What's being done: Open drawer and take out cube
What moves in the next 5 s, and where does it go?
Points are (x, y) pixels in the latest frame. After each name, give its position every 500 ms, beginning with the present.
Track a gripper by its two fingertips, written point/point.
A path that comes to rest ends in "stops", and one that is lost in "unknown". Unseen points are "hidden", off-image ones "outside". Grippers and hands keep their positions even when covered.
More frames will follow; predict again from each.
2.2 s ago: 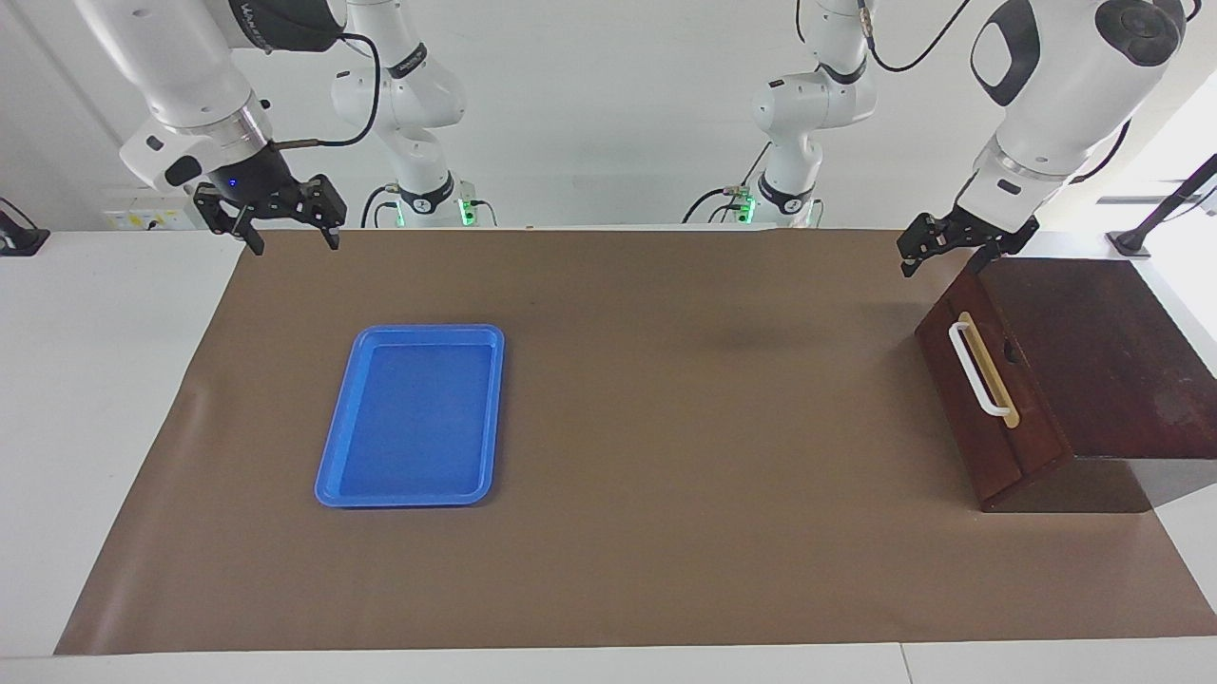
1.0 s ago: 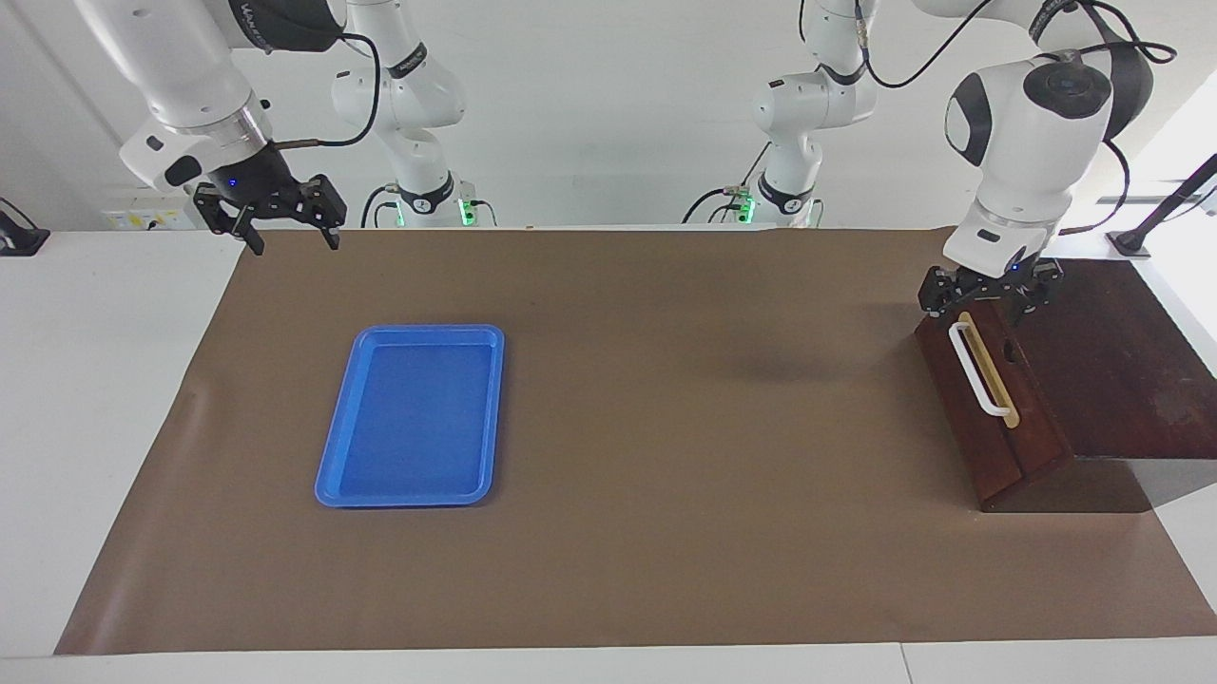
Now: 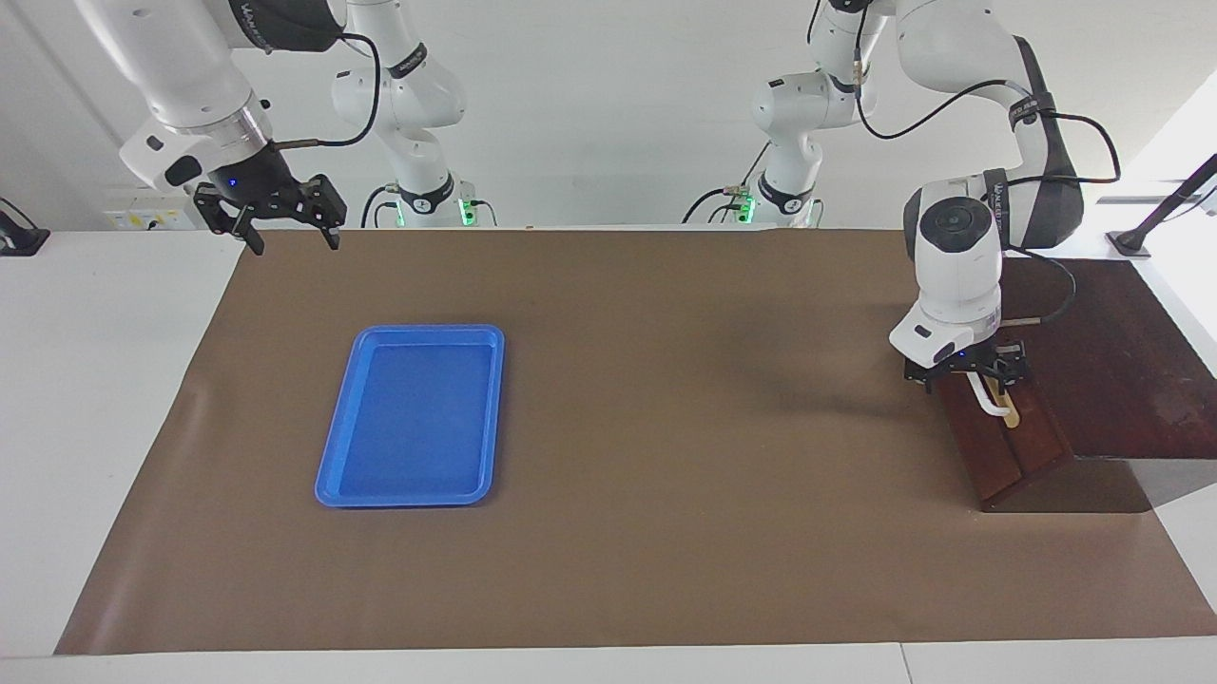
wooden drawer with white handle: (1061, 378) (1051, 378) (1010, 378) (968, 378) stops
yellow cube: hidden hidden (974, 346) (934, 346) (932, 346) (932, 346) (932, 346) (932, 346) (932, 346) (946, 342) (898, 338)
robot's left gripper: (933, 389)/(1000, 389) (920, 389)/(983, 386) (860, 398)/(921, 392) (821, 395)/(880, 390) (829, 378)/(891, 367) (944, 357)/(989, 330) (951, 359)/(961, 314) (949, 360)/(950, 316) (942, 367)/(937, 328) (956, 362)/(951, 336) (951, 352)/(945, 324)

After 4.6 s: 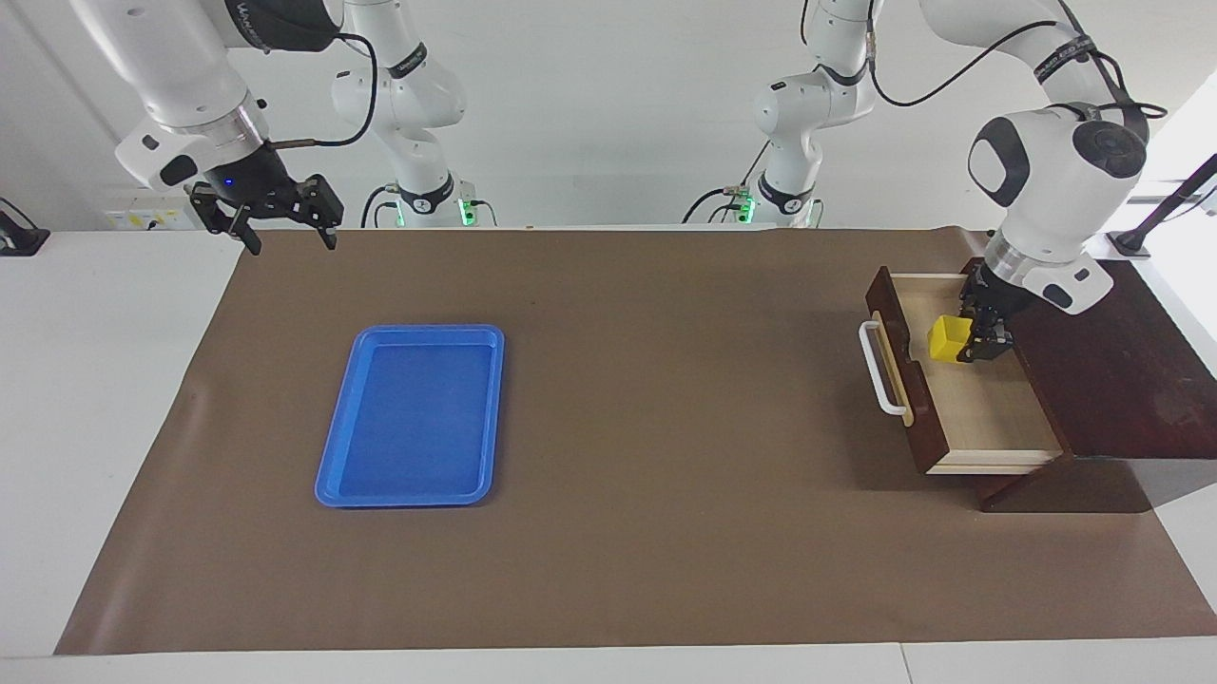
yellow cube: (951, 340) (877, 337) (775, 333) (715, 334) (688, 335) (669, 338) (654, 342) (646, 339) stops
robot's left gripper: (966, 358)/(960, 331) (911, 355)/(904, 327) (791, 352)/(780, 324) (723, 351)/(712, 325) (713, 359)/(701, 333) (682, 356)/(673, 331) (672, 362)/(663, 337) (661, 359)/(653, 335) stops
robot's right gripper: (259, 249)/(329, 244) (259, 249)/(329, 244) (254, 248)/(324, 245) (296, 253)/(357, 255) (408, 277)/(450, 295) (528, 324)/(553, 354) (584, 343)/(603, 378) (618, 332)/(635, 370) (628, 327)/(645, 366) (629, 332)/(644, 367) (635, 340)/(644, 364)

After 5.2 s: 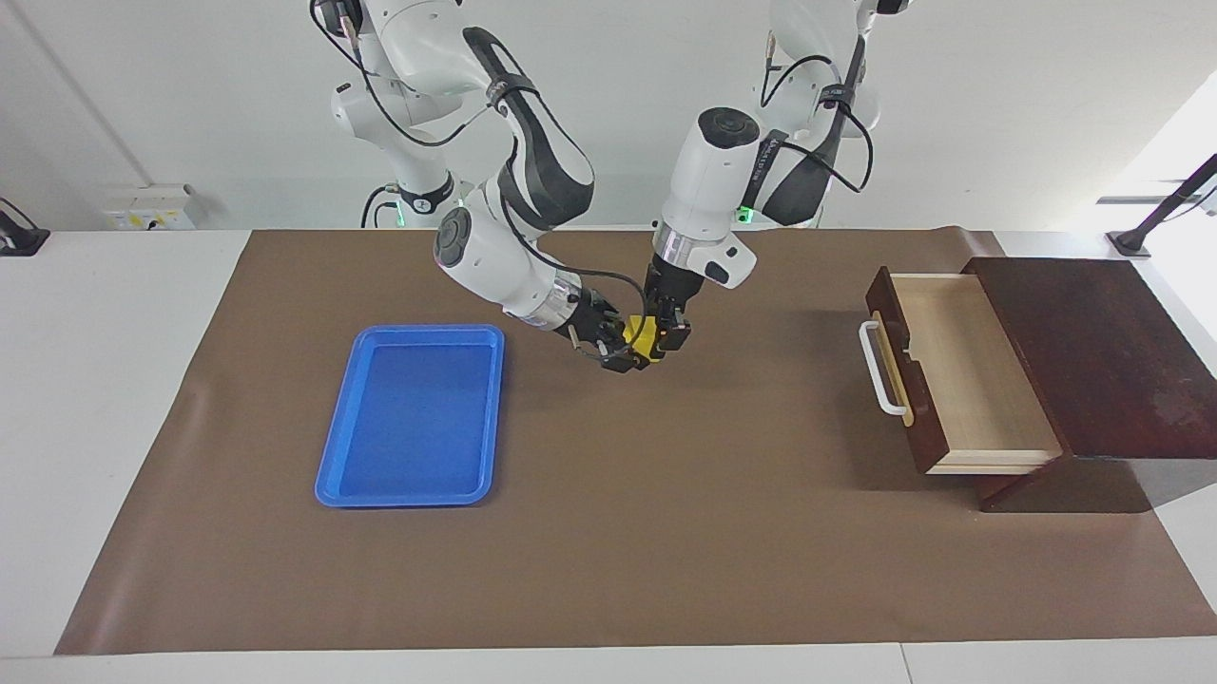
wooden drawer with white handle: (966, 378) (966, 378) (966, 378) (974, 377) (1014, 376) (1061, 376) stops
yellow cube: (641, 338) (611, 351) (513, 383) (453, 394) (429, 388) stops
robot's left gripper: (656, 358)/(648, 334) (707, 374)/(690, 330) (830, 390)/(813, 343) (908, 393)/(889, 346) (947, 391)/(929, 343) (1005, 384)/(982, 337) (968, 385)/(960, 337) (896, 321)/(930, 286) (877, 296)/(930, 277) (872, 287)/(928, 274) (877, 274)/(937, 266)
robot's right gripper: (634, 340)/(643, 365) (603, 353)/(610, 379) (500, 388)/(498, 417) (450, 392)/(450, 418) (425, 385)/(426, 409) (423, 385)/(424, 409) (415, 375)/(416, 415) (393, 352)/(403, 390) (345, 295)/(378, 323) (303, 244)/(363, 251) (311, 250)/(378, 250)

